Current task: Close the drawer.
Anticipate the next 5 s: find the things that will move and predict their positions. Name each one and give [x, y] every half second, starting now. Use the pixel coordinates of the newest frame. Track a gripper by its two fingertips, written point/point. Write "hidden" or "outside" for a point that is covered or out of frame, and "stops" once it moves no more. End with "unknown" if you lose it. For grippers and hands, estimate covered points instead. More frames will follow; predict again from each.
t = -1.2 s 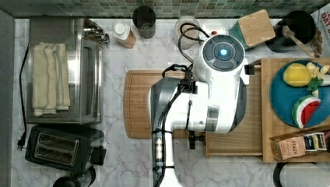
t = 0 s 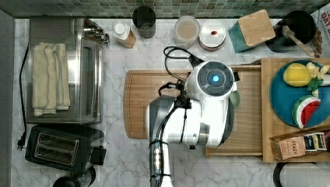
wooden drawer with black handle: [234, 110] [234, 110] [234, 110] [234, 110] [234, 110] [234, 110] [241, 110] [250, 110] [259, 110] [270, 110] [280, 110]
small green bowl: [226, 99] [226, 99] [226, 99] [226, 99] [226, 99] [226, 99] [234, 99] [243, 99] [252, 99] hidden hidden
gripper: [195, 95]/[190, 93] [173, 95]/[169, 93] [161, 97]/[156, 96] [163, 100]/[159, 99] [168, 108]/[164, 108] [172, 114]/[169, 115] [186, 111]/[182, 111] [200, 111]/[197, 112] [215, 111]/[211, 112] [240, 112]/[236, 112] [243, 111]/[239, 112]

